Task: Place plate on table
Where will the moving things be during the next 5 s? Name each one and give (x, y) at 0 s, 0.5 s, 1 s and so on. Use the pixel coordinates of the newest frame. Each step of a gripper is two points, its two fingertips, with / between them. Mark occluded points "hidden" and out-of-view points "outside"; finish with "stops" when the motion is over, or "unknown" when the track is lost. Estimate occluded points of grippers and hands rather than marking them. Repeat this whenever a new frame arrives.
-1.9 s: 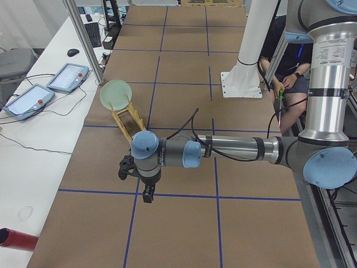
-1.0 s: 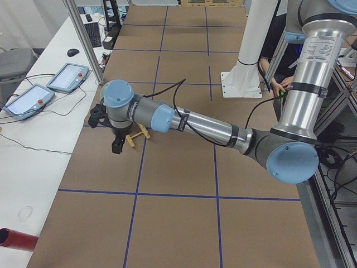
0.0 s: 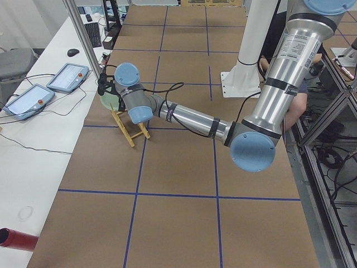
pale green plate: (116, 95) (116, 95) (116, 95) (116, 95) (115, 96) (113, 95) (110, 94) (108, 92) (106, 81) (118, 73) (130, 68)
robot's left gripper: (122, 106)/(124, 89) (125, 92)/(123, 75) (119, 89)/(115, 74) (115, 89)/(111, 75) (113, 84)/(112, 80) (112, 81)/(112, 80) (110, 80)/(109, 79) (105, 77)/(105, 76) (104, 65)/(104, 65) (116, 53)/(116, 52) (130, 51)/(130, 51)

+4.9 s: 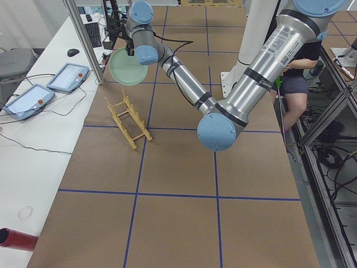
pale green plate: (128, 66) (142, 77) (150, 86) (157, 95) (164, 103) (164, 107) stops
robot's left gripper: (129, 50)/(129, 50) (142, 63)/(143, 62) (160, 81)/(161, 81) (168, 91)/(168, 91) (169, 96)/(169, 96) (167, 92)/(172, 91) (158, 80)/(165, 76) (146, 89)/(152, 81) (138, 126)/(145, 113) (134, 176)/(142, 157) (138, 196)/(146, 176)

